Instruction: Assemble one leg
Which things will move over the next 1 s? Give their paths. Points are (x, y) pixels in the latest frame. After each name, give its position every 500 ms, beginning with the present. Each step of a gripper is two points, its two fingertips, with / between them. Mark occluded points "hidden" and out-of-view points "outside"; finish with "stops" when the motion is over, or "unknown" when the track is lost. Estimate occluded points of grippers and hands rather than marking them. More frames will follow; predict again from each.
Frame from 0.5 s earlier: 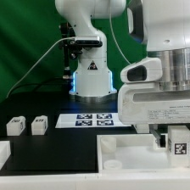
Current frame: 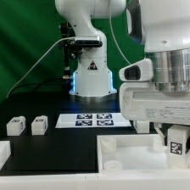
gripper: (173, 146)/(188, 149) (181, 146)/(187, 152) (181, 146)/(184, 153)

